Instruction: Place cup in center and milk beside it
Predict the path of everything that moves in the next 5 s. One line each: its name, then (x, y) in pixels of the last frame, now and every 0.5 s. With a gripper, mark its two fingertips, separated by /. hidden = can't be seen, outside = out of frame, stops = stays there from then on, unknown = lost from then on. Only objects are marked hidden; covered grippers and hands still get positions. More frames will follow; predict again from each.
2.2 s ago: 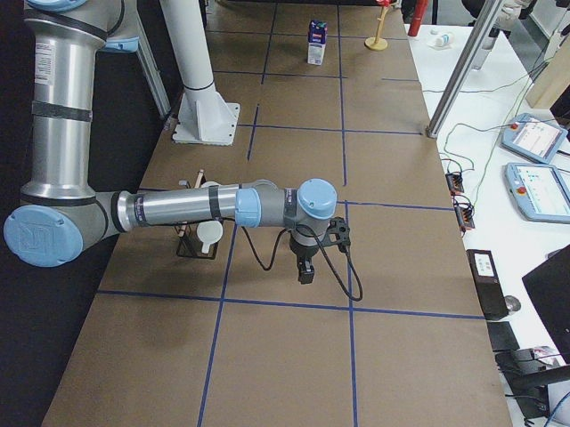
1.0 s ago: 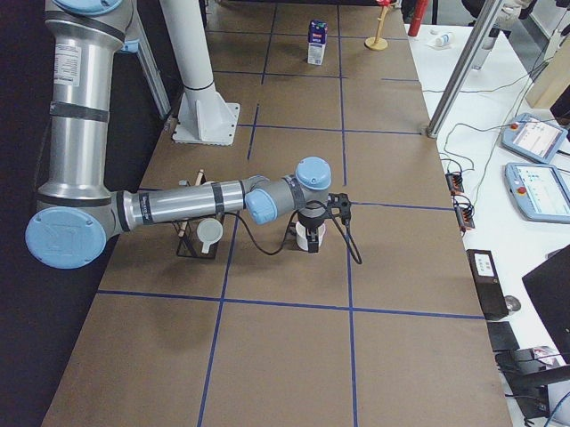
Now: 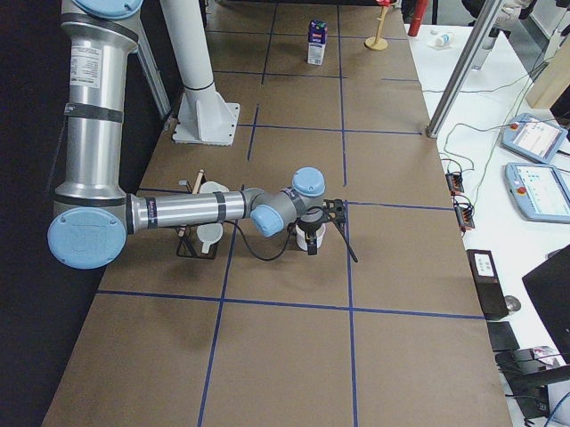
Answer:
white mug with black handle: (309, 236) (309, 236) (312, 227) (318, 206) (327, 164) (325, 138) (324, 125) stops
robot's right gripper: (308, 230)/(311, 253) (306, 232)/(310, 253) (308, 239)/(308, 244) (321, 217)/(321, 218) (327, 172)/(327, 173) (325, 139)/(325, 139) (321, 133)/(321, 133) (320, 135)/(320, 136) (328, 124)/(325, 134) (344, 123)/(344, 140) (351, 173)/(359, 193)

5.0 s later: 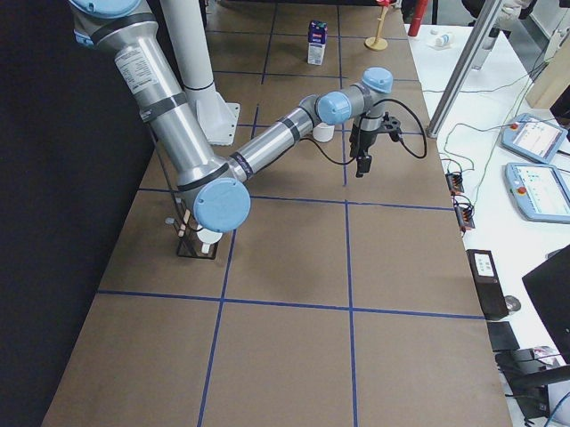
blue and white milk carton: (316, 42) (316, 42) (316, 42) (316, 42) (316, 42) (316, 42) (316, 42) (317, 43) (320, 48) (323, 54) (324, 66)
robot's left gripper: outside outside outside outside/(325, 1) (323, 10)/(319, 18) (320, 17)/(316, 26) (319, 24)/(316, 33) (321, 29)/(318, 36) (323, 31)/(322, 34) (330, 34)/(329, 38) (329, 66)/(330, 71)
robot's right gripper: (352, 171)/(359, 191) (331, 230)/(341, 257) (293, 268)/(299, 299) stops

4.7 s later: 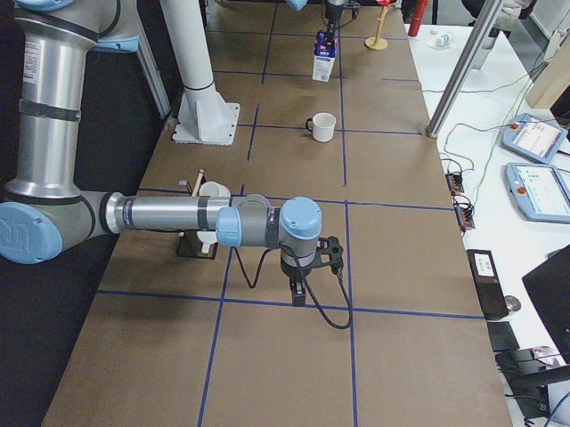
blue and white milk carton: (324, 56) (325, 73) (325, 90) (325, 99) stops
robot's left gripper: (329, 46)/(328, 50) (330, 76)/(330, 81) (330, 88)/(330, 93) (328, 90)/(328, 98) (330, 80)/(329, 93) (334, 49)/(331, 61) (336, 11)/(329, 19) outside/(315, 2) outside stops

